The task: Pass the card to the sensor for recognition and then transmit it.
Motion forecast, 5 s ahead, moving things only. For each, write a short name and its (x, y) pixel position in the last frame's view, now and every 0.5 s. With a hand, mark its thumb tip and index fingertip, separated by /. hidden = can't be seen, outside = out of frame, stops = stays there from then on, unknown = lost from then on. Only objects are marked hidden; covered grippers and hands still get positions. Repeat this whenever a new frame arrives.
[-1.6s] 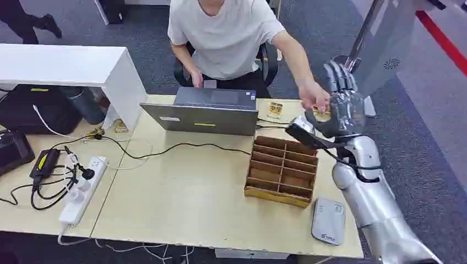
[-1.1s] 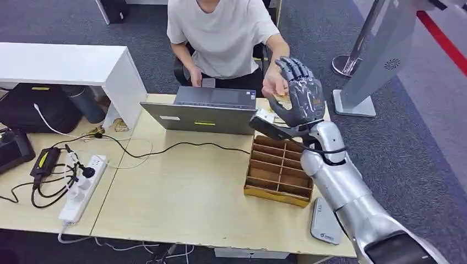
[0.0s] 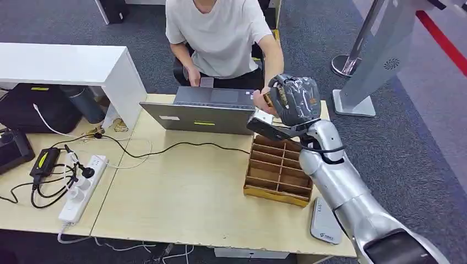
small yellow card: (275, 97) (284, 97) (292, 97) (308, 100) (348, 112) (370, 120) (371, 132) (366, 145) (367, 152) (372, 158) (372, 167)
five-fingered robot hand: (271, 93)/(271, 83) (280, 94)/(281, 83) (289, 94)/(290, 84) (306, 98)/(307, 87) (350, 111)/(352, 101) (374, 116)/(375, 108) (376, 128)/(377, 120) (371, 139)/(371, 131) (373, 147)/(373, 139) (378, 153)/(378, 145) (380, 162)/(379, 154)
human hand on the right: (267, 92)/(262, 106) (277, 97)/(278, 109) (287, 102)/(295, 113) (297, 108)/(311, 116) (305, 114)/(322, 120) stops

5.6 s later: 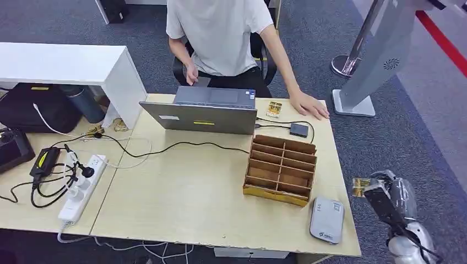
small yellow card: (366, 187) (363, 194) (362, 192) (320, 131) (272, 77) (258, 66) hidden hidden hidden hidden (271, 110)
five-fingered robot hand: (374, 183)/(373, 176) (370, 190)/(369, 183) (369, 187)/(366, 180) (324, 128)/(323, 119) (272, 73)/(272, 62) (259, 70)/(258, 51) (261, 84)/(258, 39) (265, 90)/(268, 38) (286, 119)/(294, 71) (310, 154)/(324, 112) (321, 189)/(339, 151)
human hand on the right: (305, 114)/(321, 120) (305, 114)/(321, 120) (305, 114)/(321, 120) (304, 113)/(320, 119) (273, 81)/(278, 89) (256, 71)/(250, 82) (265, 77)/(261, 88) (267, 98)/(271, 105) (266, 104)/(273, 110) (264, 107)/(272, 112) (262, 109)/(272, 114)

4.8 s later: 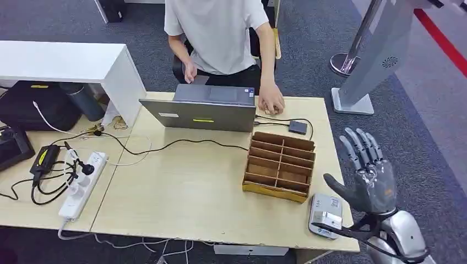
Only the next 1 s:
five-fingered robot hand: (325, 176)/(341, 137) (314, 210)/(336, 173) (310, 213)/(332, 175)

